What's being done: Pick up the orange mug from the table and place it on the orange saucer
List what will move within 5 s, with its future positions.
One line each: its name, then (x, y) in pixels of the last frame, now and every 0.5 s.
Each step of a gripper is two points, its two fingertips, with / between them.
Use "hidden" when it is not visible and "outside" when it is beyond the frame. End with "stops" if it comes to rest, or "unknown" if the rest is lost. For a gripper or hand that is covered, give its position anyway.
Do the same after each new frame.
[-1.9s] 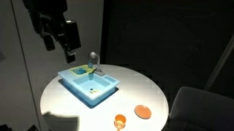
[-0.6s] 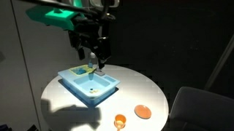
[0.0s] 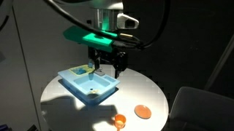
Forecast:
gripper: (115, 78)/(98, 70) (120, 87)/(103, 78) (123, 102)/(107, 91) (127, 114)/(111, 101) (131, 119)/(116, 106) (130, 125)/(116, 111) (127, 128)/(112, 115) outside/(111, 122) outside/(109, 124) outside/(111, 123) (128, 130)/(110, 123)

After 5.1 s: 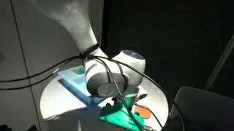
orange mug: (120, 122) hidden hidden hidden hidden hidden hidden hidden (129, 99) (130, 95) (133, 91)
gripper: (127, 130)/(109, 123) (124, 128)/(107, 122) (124, 129)/(106, 123) (124, 130)/(106, 124) outside/(110, 126) outside/(116, 130) (120, 130)/(117, 129) (121, 123)/(118, 122) (127, 111)/(124, 110) (128, 100)/(126, 99) (130, 97)/(127, 95)

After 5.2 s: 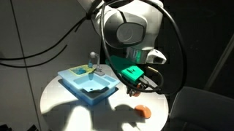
orange mug: (135, 91) (141, 94) (147, 98) (149, 104) (149, 105) (146, 106) (145, 108) stops
gripper: (130, 96)/(128, 94) (136, 98)/(134, 96) (142, 103)/(140, 101) (145, 109)/(143, 107) (147, 109)/(145, 107) (144, 110)/(142, 108) (144, 113)/(142, 112) (142, 113)/(140, 112) (142, 113)/(140, 111) (142, 112)/(140, 110) (146, 113)/(136, 107)

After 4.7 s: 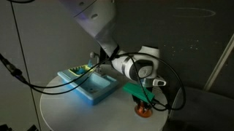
gripper: (143, 112)/(139, 110) (148, 114)/(136, 106) (152, 109)/(138, 101) (154, 101)/(139, 92) (151, 95)/(134, 85) (136, 90)/(120, 78) (118, 82)/(103, 71) (102, 73)/(87, 65) (98, 68)/(82, 63) stops

